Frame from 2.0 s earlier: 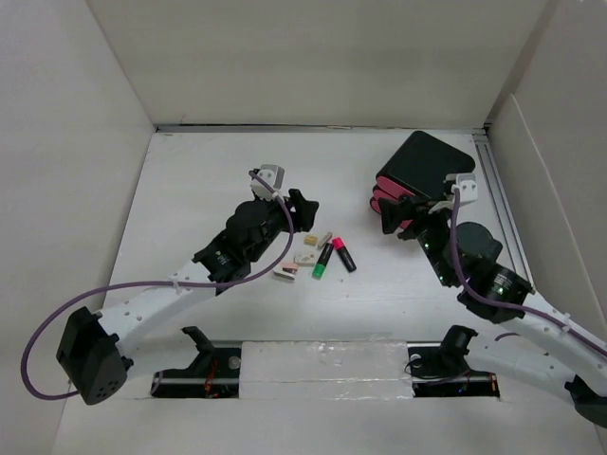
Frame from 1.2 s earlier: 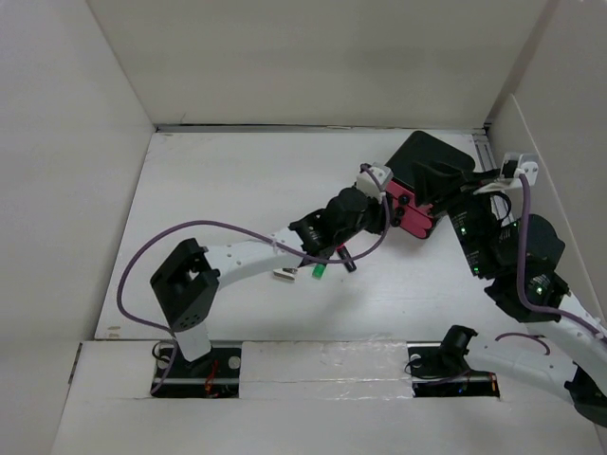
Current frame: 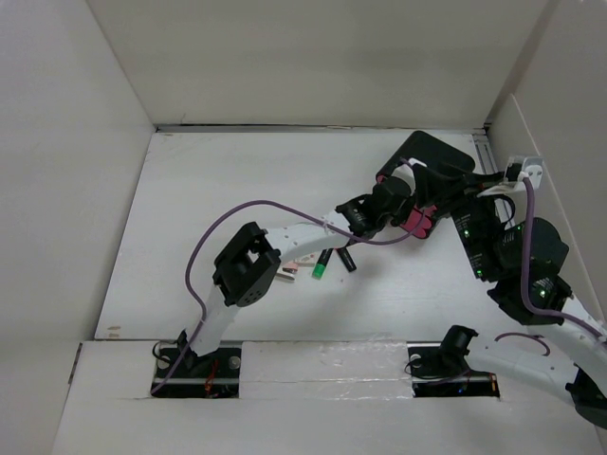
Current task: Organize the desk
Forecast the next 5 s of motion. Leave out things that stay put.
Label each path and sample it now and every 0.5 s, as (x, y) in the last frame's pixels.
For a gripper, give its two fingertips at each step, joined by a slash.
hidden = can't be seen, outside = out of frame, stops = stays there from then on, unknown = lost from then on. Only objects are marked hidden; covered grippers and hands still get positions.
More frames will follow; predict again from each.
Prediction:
pink drawer with black knob: (421, 173) (421, 173) (412, 185) (406, 191) (405, 193) stops
robot's left gripper: (396, 198)/(406, 203) (402, 199)/(407, 202) (389, 210)/(395, 213) (382, 216)/(388, 220) (371, 210)/(392, 221) (333, 222)/(341, 224) (320, 251)/(334, 254) (323, 258)/(333, 261) (323, 258)/(327, 259) (336, 219)/(341, 220) (386, 192)/(391, 194)
robot's right gripper: (415, 161)/(437, 160) (413, 161)/(435, 160) (401, 162)/(421, 161) (401, 160)/(420, 159) (396, 160)/(418, 159) (370, 184)/(370, 184) (353, 199)/(362, 197) (355, 198)/(364, 196) (358, 198)/(367, 196) (374, 195)/(382, 194) (404, 197)/(404, 197)

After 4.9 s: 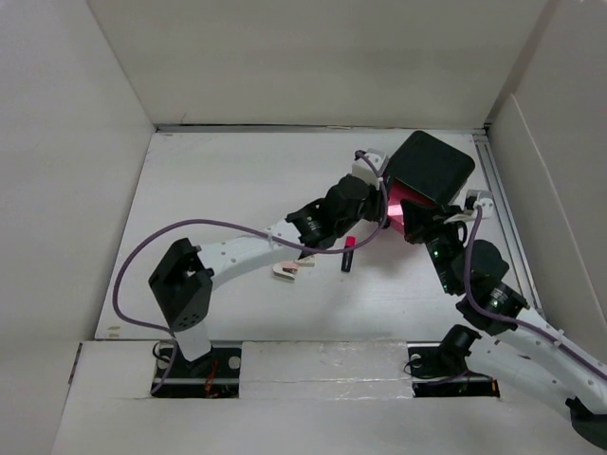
green-capped highlighter: hidden hidden hidden hidden hidden hidden hidden (381, 204) (384, 211) (385, 214) (383, 217)
robot's left gripper: (381, 194)/(385, 196) (388, 191)/(393, 192) (386, 192)/(390, 192) (385, 191)/(390, 192) (383, 195)/(389, 196) (384, 196)/(389, 195) (389, 192)/(394, 190) (385, 200)/(390, 198) (384, 197)/(395, 195) (361, 207)/(367, 207) (340, 244)/(355, 247)

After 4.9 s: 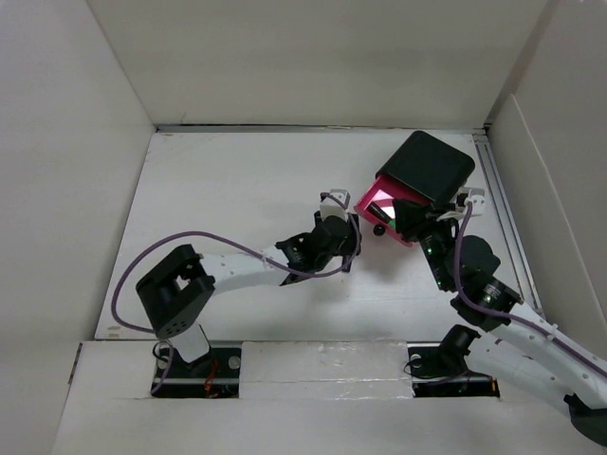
pink-capped highlighter: (348, 254) hidden hidden (340, 237) (371, 221) hidden hidden (396, 225) stops
robot's left gripper: (342, 233)/(357, 235) (342, 253)/(355, 256) (343, 256)/(347, 257) (327, 247)/(331, 247) (381, 219)/(385, 220) (400, 211)/(404, 212) (397, 211)/(401, 212) (385, 205)/(401, 210) (358, 187)/(359, 187) (356, 239)/(367, 244) (373, 237)/(379, 239)
robot's right gripper: (395, 196)/(402, 196) (392, 197)/(400, 197) (393, 196)/(401, 196) (391, 196)/(399, 196) (398, 195)/(406, 195) (404, 194)/(411, 195) (404, 195)/(411, 196) (406, 195)/(413, 196) (417, 198)/(417, 198) (405, 199)/(413, 199) (399, 200)/(407, 200)

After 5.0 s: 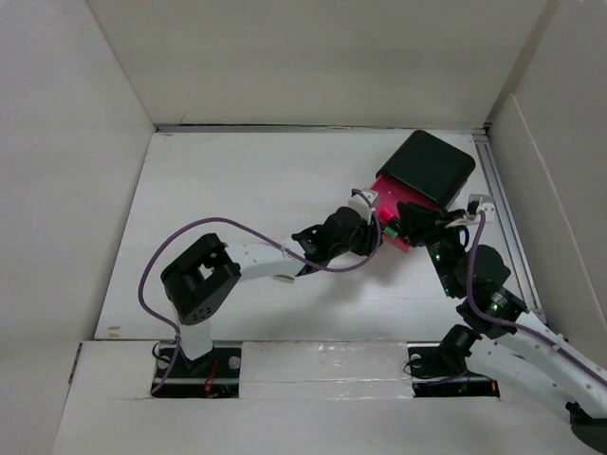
pink-capped highlighter: (396, 225) (397, 220) (403, 211) hidden hidden hidden hidden hidden hidden hidden hidden
pink drawer with black knob: (397, 206) (401, 201) (408, 191) (415, 182) (422, 173) stops
pink drawer with black knob: hidden hidden hidden hidden (418, 186) (420, 184) (420, 184) (420, 184) (420, 184) (419, 185) (407, 200)
robot's left gripper: (374, 237)/(379, 239) (375, 234)/(381, 236) (383, 219)/(389, 222) (394, 207)/(400, 209) (401, 198)/(407, 200) (402, 194)/(411, 196) (385, 195)/(400, 199) (392, 207)/(405, 213) (395, 205)/(409, 211) (399, 205)/(405, 207) (385, 217)/(390, 220)

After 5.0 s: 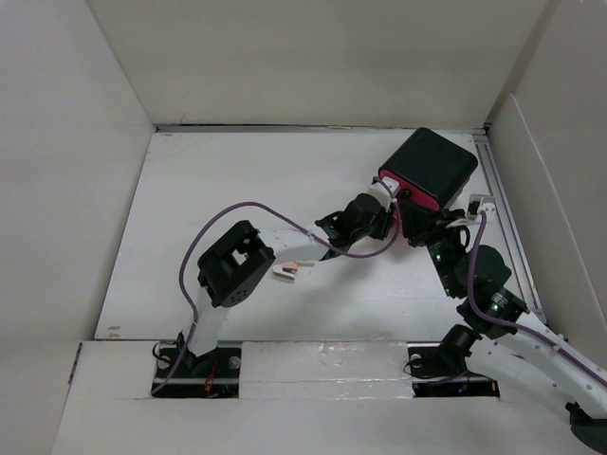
pink drawer with black knob: (406, 201) (397, 212) stops
robot's left gripper: (384, 218)/(389, 221) (375, 229)/(380, 232) (369, 228)/(380, 234) (348, 220)/(364, 225) (300, 200)/(317, 199) (255, 206)/(269, 202) (227, 212)/(242, 207) (230, 215)/(246, 210) (253, 218)/(275, 214) (280, 243)/(303, 241) (291, 250)/(314, 249)
robot's right gripper: (400, 200)/(406, 200) (400, 200)/(406, 200) (401, 200)/(406, 200) (399, 200)/(403, 200) (350, 203)/(350, 203) (276, 252)/(294, 235) (265, 274)/(280, 256) (277, 276)/(286, 266) (289, 245)/(298, 238) (367, 206)/(378, 205) (382, 207)/(393, 208)

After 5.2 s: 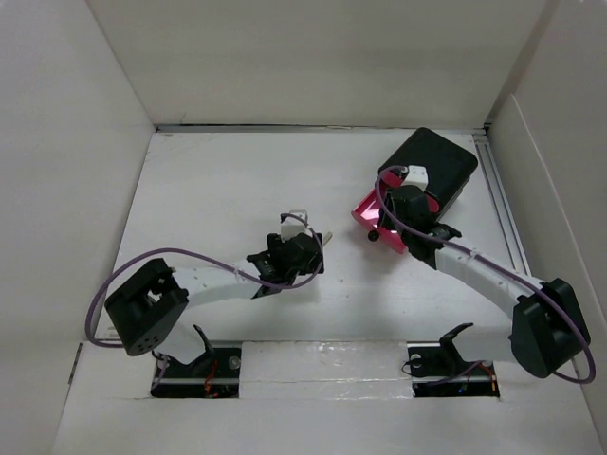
robot's left gripper: (290, 256)/(316, 256) (290, 260)/(316, 261) (296, 257)/(313, 258) (301, 256)/(314, 257) (358, 209)/(371, 211) (389, 205)/(402, 208) (386, 211)/(393, 213) (357, 234)/(357, 234) (368, 236)/(368, 236) (369, 238)/(370, 238) (358, 236)/(364, 237)
robot's right gripper: (382, 208)/(393, 209) (377, 209)/(398, 211) (368, 195)/(393, 195) (412, 187)/(433, 186) (430, 203)/(430, 203) (439, 205)/(442, 205) (434, 204)/(438, 204) (427, 203)/(427, 203) (421, 202)/(421, 202) stops

